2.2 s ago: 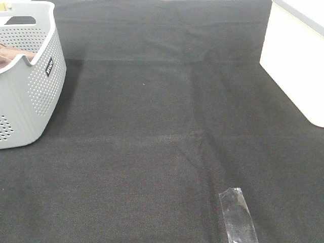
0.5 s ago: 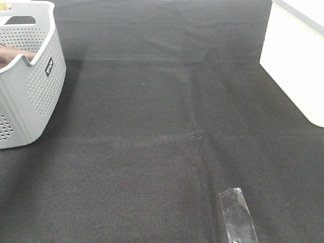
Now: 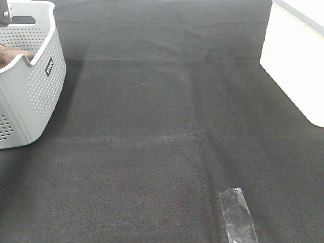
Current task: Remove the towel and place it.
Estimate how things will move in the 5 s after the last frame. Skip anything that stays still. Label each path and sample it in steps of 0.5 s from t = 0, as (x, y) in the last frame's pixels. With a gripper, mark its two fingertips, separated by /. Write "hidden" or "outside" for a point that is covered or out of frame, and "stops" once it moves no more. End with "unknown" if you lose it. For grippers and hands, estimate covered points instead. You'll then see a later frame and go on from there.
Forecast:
brown towel: (10, 57) (10, 57) (10, 57) (11, 47) (16, 30) (35, 35) (99, 33) (111, 37) (124, 38) (131, 41) (136, 42)
right gripper: outside outside outside outside outside outside (242, 57)/(273, 35) (211, 51)/(229, 33) (189, 52)/(203, 36) (174, 65)/(192, 50) (179, 61)/(182, 60)

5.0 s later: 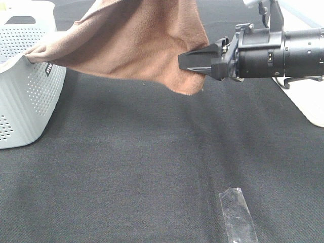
brown towel: (136, 42) (153, 29) (155, 29) (156, 30) (159, 32) (168, 35) (178, 38) (173, 37) (164, 37) (165, 37) (172, 37)
right gripper: (179, 61)/(182, 60) (227, 14)/(230, 12) outside outside outside outside outside outside outside outside outside

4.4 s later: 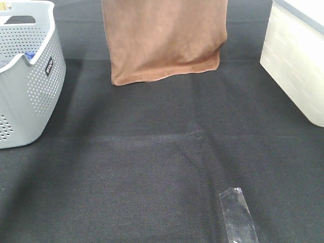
brown towel: (163, 37) (171, 37) (178, 37) (178, 52) (177, 66) (175, 108) (173, 151) (171, 179) (173, 177) stops

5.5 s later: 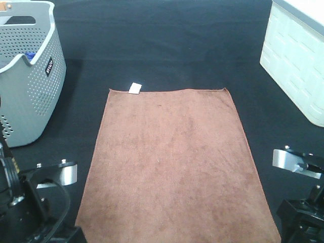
brown towel: (174, 175) (174, 175) (174, 175) (174, 175) (174, 175) (174, 175) (174, 175) (174, 175) (174, 174) (174, 169) (174, 157)
left gripper: outside (57, 141)/(98, 148) (92, 94)/(122, 98) (85, 91)/(113, 93) (87, 102)/(113, 103) (89, 105)/(115, 106) (101, 105)/(127, 106) (112, 101)/(131, 101) (117, 93)/(125, 94) (119, 79)/(122, 79) (120, 56)/(123, 55)
right gripper: outside (281, 142)/(322, 147) (265, 104)/(298, 111) (244, 96)/(272, 100) (235, 99)/(261, 103) (223, 97)/(247, 100) (216, 98)/(240, 98) (214, 95)/(231, 94) (217, 88)/(225, 88) (218, 72)/(221, 72) (220, 52)/(222, 52)

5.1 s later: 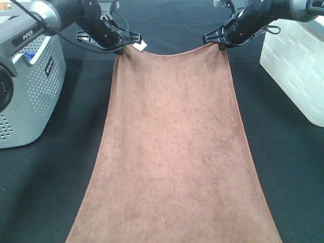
left gripper: (120, 53)/(123, 52) (125, 41)/(128, 39) (128, 48)/(130, 47) (128, 52)/(132, 51) (124, 57)/(132, 56) (108, 48)/(124, 50) (76, 27)/(107, 33) outside outside outside outside
right gripper: (220, 49)/(222, 49) (217, 46)/(220, 46) (215, 46)/(218, 46) (213, 47)/(217, 48) (212, 53)/(218, 54) (221, 47)/(237, 46) (241, 21)/(274, 16) outside outside outside outside

